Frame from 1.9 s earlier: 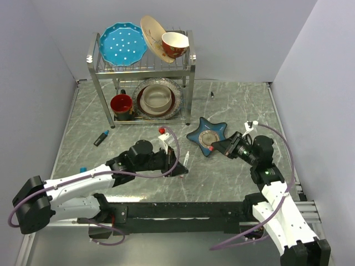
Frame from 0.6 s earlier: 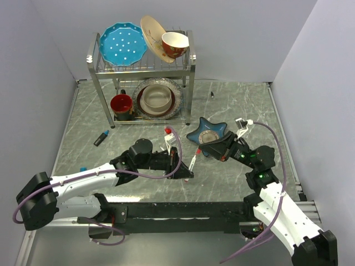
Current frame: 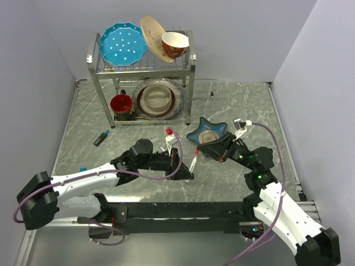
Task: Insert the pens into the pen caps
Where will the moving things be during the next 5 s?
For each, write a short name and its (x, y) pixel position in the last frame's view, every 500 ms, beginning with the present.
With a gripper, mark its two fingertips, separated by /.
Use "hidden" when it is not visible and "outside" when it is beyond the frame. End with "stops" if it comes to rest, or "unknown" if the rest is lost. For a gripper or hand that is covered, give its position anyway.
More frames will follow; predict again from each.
white pen with red end: (192, 169) (191, 170) (190, 169) (189, 167) (190, 167) (190, 167) (190, 165) (191, 163) (190, 164) (186, 155) (177, 150)
red pen cap: (197, 151) (197, 154) (197, 153) (196, 151) (196, 149) (196, 148) (196, 148) (196, 149) (196, 151) (190, 142) (180, 137)
robot's left gripper: (193, 176)/(194, 176) (192, 177)/(193, 177) (191, 176)/(192, 176) (192, 174)/(192, 175) (192, 174)/(192, 174) (192, 174)/(192, 175) (192, 172)/(193, 173) (193, 169)/(193, 170) (192, 169)/(193, 169) (188, 158)/(188, 159) (179, 157)/(179, 159)
robot's right gripper: (198, 146)/(198, 146) (198, 150)/(198, 150) (197, 148)/(197, 148) (197, 145)/(197, 145) (197, 144)/(197, 144) (197, 142)/(197, 142) (196, 142)/(197, 142) (197, 144)/(197, 144) (197, 147)/(197, 146) (195, 155)/(195, 151) (195, 143)/(196, 136)

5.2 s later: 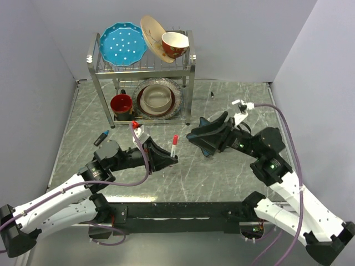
white pen with red end: (173, 152) (173, 154) (174, 157) (175, 162) (177, 167) (176, 166) (174, 165) (171, 165) (169, 145) hidden hidden
red pen cap: (175, 140) (175, 142) (176, 145) (178, 151) (181, 156) (180, 155) (179, 154) (174, 154) (172, 132) hidden hidden
robot's left gripper: (177, 158)/(177, 159) (177, 159)/(177, 160) (177, 160)/(178, 162) (177, 169)/(178, 170) (179, 171)/(179, 172) (178, 170)/(178, 171) (176, 168)/(177, 169) (173, 168)/(173, 169) (173, 152)/(174, 153) (161, 140)/(162, 140) (141, 155)/(142, 154)
robot's right gripper: (189, 137)/(191, 130) (172, 135)/(176, 129) (172, 135)/(173, 135) (174, 146)/(174, 146) (177, 150)/(177, 150) (178, 150)/(178, 150) (175, 148)/(175, 148) (171, 148)/(171, 148) (174, 146)/(176, 143) (189, 152)/(193, 147) (192, 156)/(199, 152)

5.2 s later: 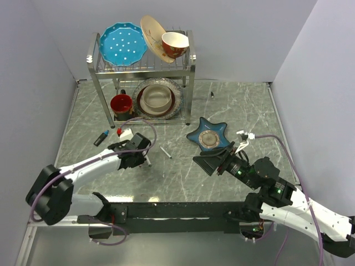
white pen with black tip: (166, 152) (166, 152) (166, 152) (166, 152) (166, 152) (166, 152) (166, 152) (167, 153) (168, 150) (167, 144) (164, 144)
robot's left gripper: (138, 161)/(139, 160) (137, 166)/(140, 165) (122, 156)/(139, 146) (126, 147)/(142, 136) (130, 140)/(146, 133) (120, 144)/(136, 140) (108, 144)/(123, 140) (110, 144)/(125, 141) (130, 148)/(142, 147) (148, 151)/(156, 151) (160, 148)/(164, 150)
robot's right gripper: (193, 157)/(200, 152) (195, 157)/(202, 153) (195, 158)/(202, 153) (194, 159)/(205, 155) (176, 154)/(189, 149) (164, 144)/(171, 141) (160, 148)/(165, 146) (164, 149)/(164, 149) (169, 149)/(169, 149) (168, 136)/(168, 136) (163, 136)/(163, 136)

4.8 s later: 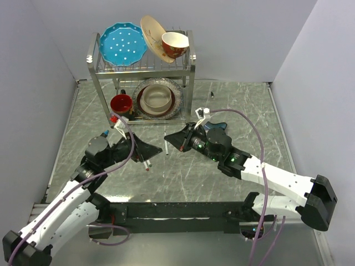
white pen with black tip: (166, 144) (161, 144) (160, 145) (151, 139) (141, 138) (138, 138) stops
robot's left gripper: (156, 147)/(161, 149) (162, 148)/(165, 149) (165, 149)/(165, 149) (155, 142)/(155, 142) (145, 141)/(145, 141) (141, 140)/(141, 140) stops
robot's right gripper: (166, 137)/(166, 137) (161, 137)/(161, 137) (160, 138)/(162, 138) (197, 110)/(204, 112) (215, 88)/(223, 90) (210, 87)/(217, 89) (211, 88)/(216, 92) (208, 89)/(210, 91) (206, 85)/(208, 88) (208, 91)/(209, 93) (212, 91)/(213, 94)

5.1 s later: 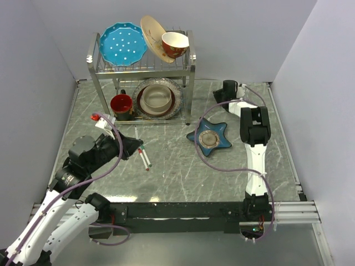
black pen cap: hidden hidden (215, 93) (214, 94) (212, 95) (211, 96) (209, 97) (209, 98) hidden hidden (236, 125)
robot's right gripper: (214, 93)/(215, 95) (223, 93)/(224, 97) (217, 86)/(219, 92) (212, 86)/(214, 91) (210, 88)/(212, 92) (208, 91)/(211, 94) (207, 94)/(210, 96) (208, 97)/(211, 99) (209, 99)/(211, 99) (212, 104)/(214, 104) (231, 119)/(233, 119)

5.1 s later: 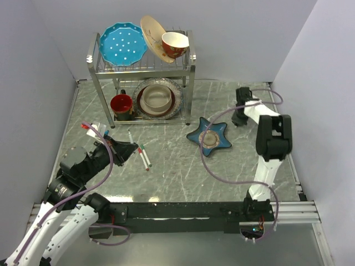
black pen cap: (236, 125) hidden hidden hidden hidden (187, 172) stops
robot's right gripper: (236, 125)/(238, 125) (241, 138)/(243, 139) (195, 151)/(196, 150) (183, 171)/(183, 170) (185, 171)/(186, 164) (179, 152)/(188, 153) (192, 161)/(195, 166) (189, 168)/(192, 173) (187, 170)/(190, 176) (187, 170)/(190, 175) (187, 171)/(188, 173)

